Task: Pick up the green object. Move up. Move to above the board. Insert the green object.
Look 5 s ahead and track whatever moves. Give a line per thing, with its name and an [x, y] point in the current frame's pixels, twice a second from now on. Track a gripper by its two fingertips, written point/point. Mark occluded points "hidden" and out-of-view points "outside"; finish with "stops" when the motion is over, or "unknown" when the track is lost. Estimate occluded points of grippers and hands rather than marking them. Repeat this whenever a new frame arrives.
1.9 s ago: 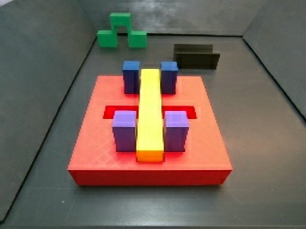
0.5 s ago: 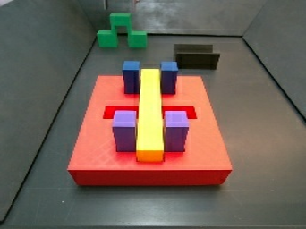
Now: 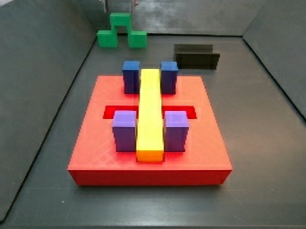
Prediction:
green arch-shaped block: [122, 31] [122, 31] [121, 31] [120, 31] [119, 31] [118, 30] [116, 21] hidden hidden hidden hidden
gripper: [132, 13]/[107, 11] [132, 20]/[107, 18] [132, 25]/[108, 22] [126, 24]/[115, 23] [124, 24]/[113, 23] [123, 23]/[112, 22] [123, 19]/[112, 19] outside outside outside outside

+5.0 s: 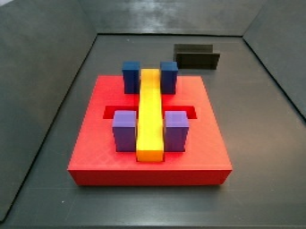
green arch-shaped block: hidden hidden [146, 0] [145, 2] [149, 14] [157, 37] [160, 62] [157, 67] [154, 73] [152, 74] [152, 80]
gripper: outside outside outside outside outside [172, 19]/[144, 18] [173, 51]/[147, 49] [170, 61]/[145, 60] [166, 62]/[142, 61] [161, 63]/[137, 62] [165, 68]/[141, 67]

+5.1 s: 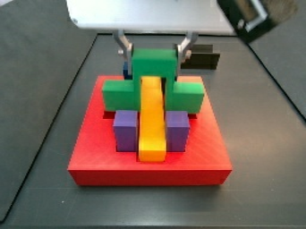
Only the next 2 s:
green arch-shaped block: [153, 82] [153, 87] [152, 88] [150, 101] [150, 109]
gripper: [165, 72]/[142, 71] [165, 77]/[142, 76] [163, 78]/[140, 78] [160, 91]/[138, 90] [160, 101]/[139, 101]

